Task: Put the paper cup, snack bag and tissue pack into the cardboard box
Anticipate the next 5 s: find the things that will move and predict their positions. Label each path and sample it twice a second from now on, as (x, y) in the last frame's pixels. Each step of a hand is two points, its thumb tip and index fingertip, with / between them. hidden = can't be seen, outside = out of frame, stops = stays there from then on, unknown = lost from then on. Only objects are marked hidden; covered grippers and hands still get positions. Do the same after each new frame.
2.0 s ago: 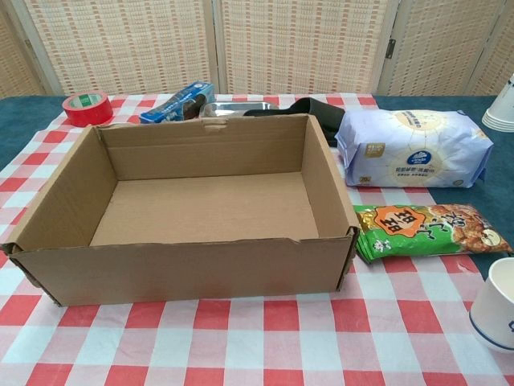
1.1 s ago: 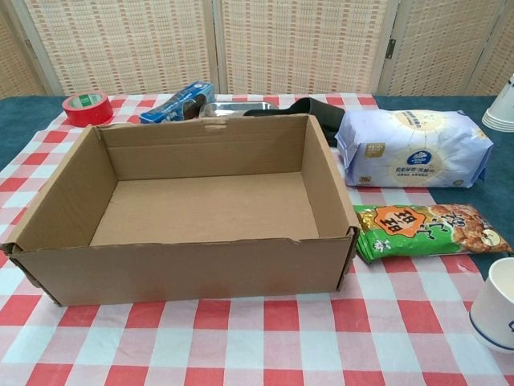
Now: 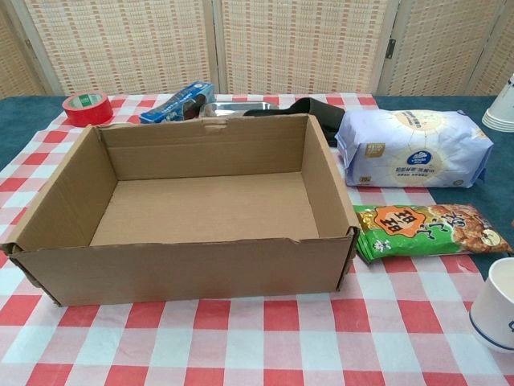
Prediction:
white paper cup: (501, 306) (501, 306) (501, 306) (502, 310) (504, 286) (473, 138) (325, 91) (211, 136) (137, 209) (125, 233) (123, 240)
robot hand: outside (512, 310)/(443, 228) (512, 322)/(460, 260) (512, 330)/(490, 288) (512, 310)/(497, 264) (483, 170)/(452, 118) (329, 119)/(300, 70) (244, 127)/(215, 63) (275, 135)/(229, 40) (439, 170)/(378, 77) (508, 224)/(445, 138)

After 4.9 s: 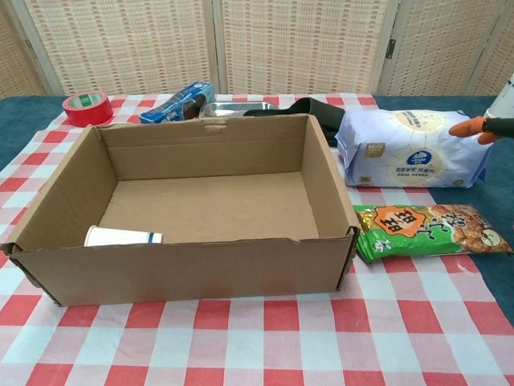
white paper cup: (122, 243) (128, 231) (126, 232) (122, 242) (126, 232) (128, 230) (123, 240) (123, 240) (127, 231) (125, 233) (123, 239)
green snack bag: (428, 231) (428, 231) (428, 231) (428, 231) (428, 231) (426, 231) (443, 207) (448, 139) (341, 35) (220, 107) (219, 220)
robot hand: (512, 219)/(450, 132) (484, 244)/(425, 160) (463, 257)/(408, 181) (451, 257)/(403, 195) (443, 254)/(400, 198) (434, 254)/(407, 206) (443, 229)/(430, 183) (455, 170)/(442, 117) (341, 61)/(328, 10) (235, 122)/(213, 65) (268, 151)/(222, 64)

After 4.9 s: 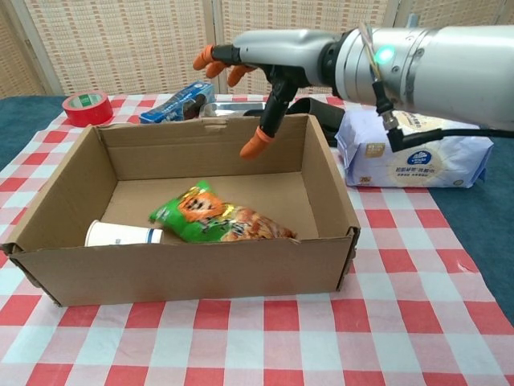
lavender tissue pack: (414, 149) (414, 149) (414, 149) (414, 149) (413, 148) (416, 147) (421, 127) (360, 61) (245, 78) (207, 123) (181, 164)
robot hand: (242, 155)/(195, 67) (374, 132)/(329, 52) (450, 132)/(406, 61) (452, 149)/(410, 86) (428, 161)/(390, 102) (413, 163)/(382, 108) (412, 141)/(390, 86) (354, 77)/(334, 9) (249, 96)/(222, 14) (222, 136)/(173, 37) (239, 123)/(180, 11)

